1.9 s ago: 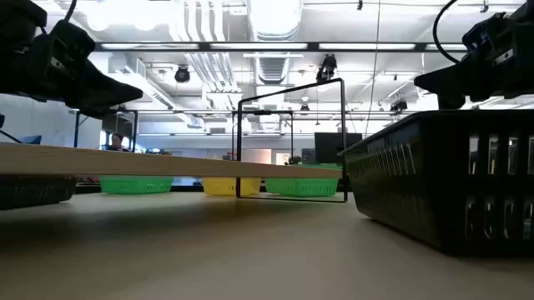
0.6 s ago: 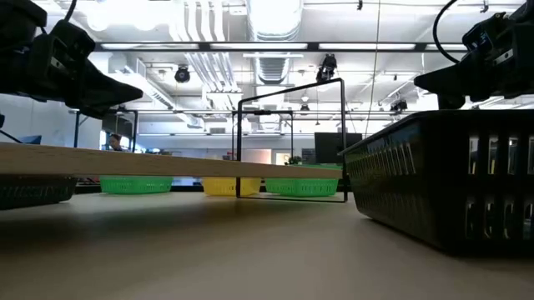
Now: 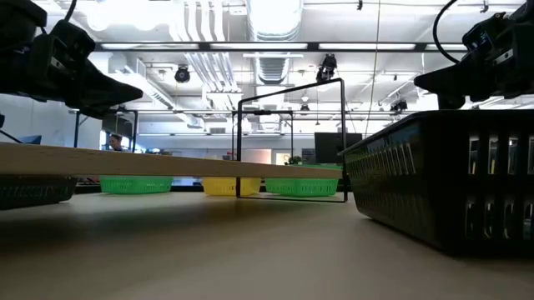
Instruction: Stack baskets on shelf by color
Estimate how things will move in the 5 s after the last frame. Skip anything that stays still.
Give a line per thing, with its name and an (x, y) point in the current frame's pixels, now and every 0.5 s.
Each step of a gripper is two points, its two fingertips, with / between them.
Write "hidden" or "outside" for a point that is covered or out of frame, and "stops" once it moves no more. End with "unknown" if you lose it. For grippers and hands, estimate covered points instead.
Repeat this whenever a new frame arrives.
green plastic basket: (136, 178) (136, 178) (136, 178) (136, 178) (136, 178) (136, 178) (136, 178) (137, 178) (139, 177) (147, 150) (188, 78)
robot's left gripper: (148, 107)/(148, 107) (148, 107)/(148, 107) (153, 37)/(153, 37) outside (174, 31)/(174, 31) (179, 107)/(183, 107) (157, 154)/(170, 157) (162, 169)/(168, 171) (169, 175)/(170, 175) (172, 136)/(172, 136) (197, 59)/(197, 59)
robot's right gripper: (416, 96)/(416, 96) (415, 91)/(415, 91) (409, 57)/(409, 57) (415, 38)/(415, 38) (397, 30)/(397, 30) (385, 39)/(385, 39) (381, 43)/(381, 43) (380, 42)/(380, 42) stops

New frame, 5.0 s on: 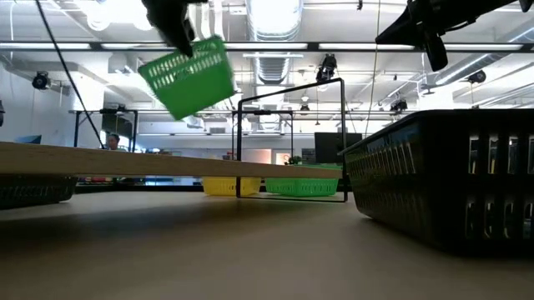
green plastic basket: (188, 78) (226, 113) (275, 139) (273, 142) (273, 142) (273, 142) (273, 142) (273, 142) (273, 142) (279, 142) (279, 142)
black plastic basket: (25, 182) (25, 182) (25, 182) (25, 182) (25, 182) (25, 182) (27, 180) (31, 176) (56, 169) (159, 88) (162, 111)
robot's left gripper: (197, 59)/(197, 59) (216, 99)/(216, 99) (259, 133)/(259, 133) (264, 130)/(256, 131) (246, 79)/(238, 70) (136, 90)/(153, 81) (46, 149)/(74, 151) (30, 191)/(51, 193) (95, 158)/(95, 158) (163, 69)/(163, 69) (142, 88)/(142, 88)
robot's right gripper: (377, 40)/(377, 40) (378, 41)/(378, 41) (378, 40)/(378, 40) (378, 40)/(378, 40) (378, 41)/(378, 41) (378, 41)/(378, 41) (378, 41)/(378, 42) (378, 41)/(378, 41) (378, 41)/(378, 41) (377, 47)/(377, 47) (360, 62)/(360, 62)

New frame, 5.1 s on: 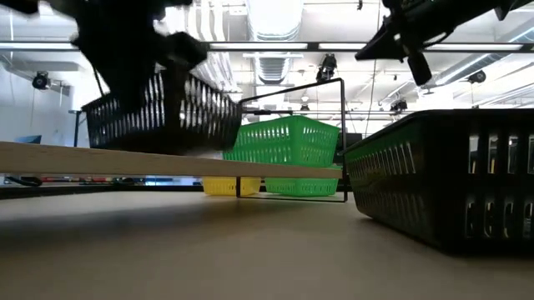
black plastic basket: (163, 115) (207, 123) (209, 127) stops
robot's left gripper: (143, 113)/(143, 113) (182, 125)/(182, 125) (180, 143)/(180, 143) (209, 97)/(187, 93) (209, 59)/(211, 41) (184, 43)/(197, 28) (172, 65)/(182, 49) (175, 57)/(181, 41) (172, 58)/(175, 40) (175, 51)/(179, 32) (175, 51)/(179, 31)
robot's right gripper: (357, 55)/(357, 55) (368, 29)/(368, 29) (371, 18)/(371, 18) (370, 17)/(370, 17) (375, 39)/(375, 39) (406, 64)/(406, 64) (489, 45)/(483, 58) (484, 146)/(479, 150) (481, 181)/(480, 181) (468, 126)/(468, 126) (469, 157)/(458, 158)

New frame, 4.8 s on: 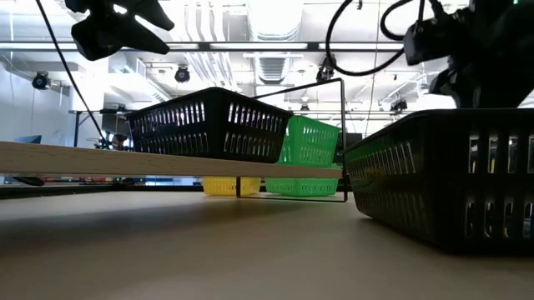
yellow plastic basket: hidden hidden (488, 98) (327, 60) (166, 22) (90, 43) (75, 81) (70, 91) (68, 92) stops
robot's left gripper: (175, 51)/(179, 31) (176, 50)/(179, 30) (179, 43)/(183, 22) (178, 21)/outside outside outside outside outside outside outside outside
robot's right gripper: (477, 142)/(468, 144) (461, 180)/(456, 178) (525, 64)/(525, 64) outside outside outside (109, 70)/(109, 70) (91, 98)/(86, 94) outside outside outside

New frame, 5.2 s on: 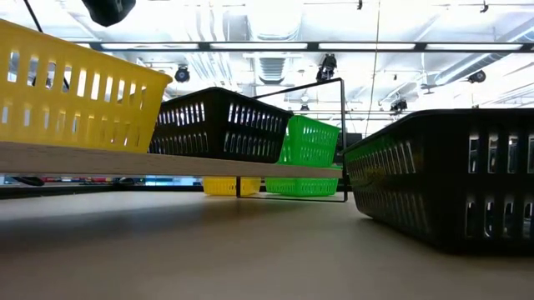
green plastic basket: hidden hidden hidden hidden hidden (293, 25) (290, 74) (288, 108) (285, 119) (283, 130) (281, 137)
robot's right gripper: outside outside outside outside outside (318, 20)/(318, 20) (314, 84)/(314, 84) (318, 105)/(318, 105) (320, 105)/(305, 104) (323, 35)/(317, 50) outside

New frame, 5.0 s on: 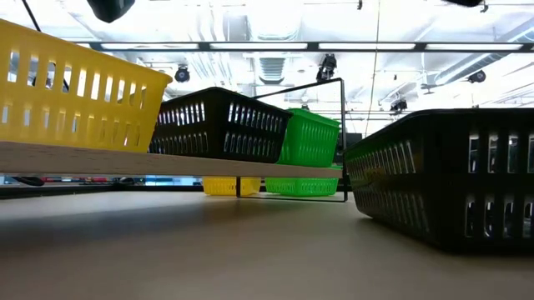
black plastic basket: (461, 180) (461, 180) (469, 122) (343, 47) (194, 22) (205, 61) (209, 104) (209, 122) stops
robot's left gripper: outside outside outside outside outside outside outside outside outside outside (202, 90)/(201, 82)
robot's right gripper: outside outside/(532, 121) outside outside (245, 12)/(245, 12) (259, 73)/(259, 73) (272, 92)/(264, 91) (263, 13)/(255, 24) (383, 13)/(381, 22) (439, 72)/(444, 78) (424, 90)/(428, 96)

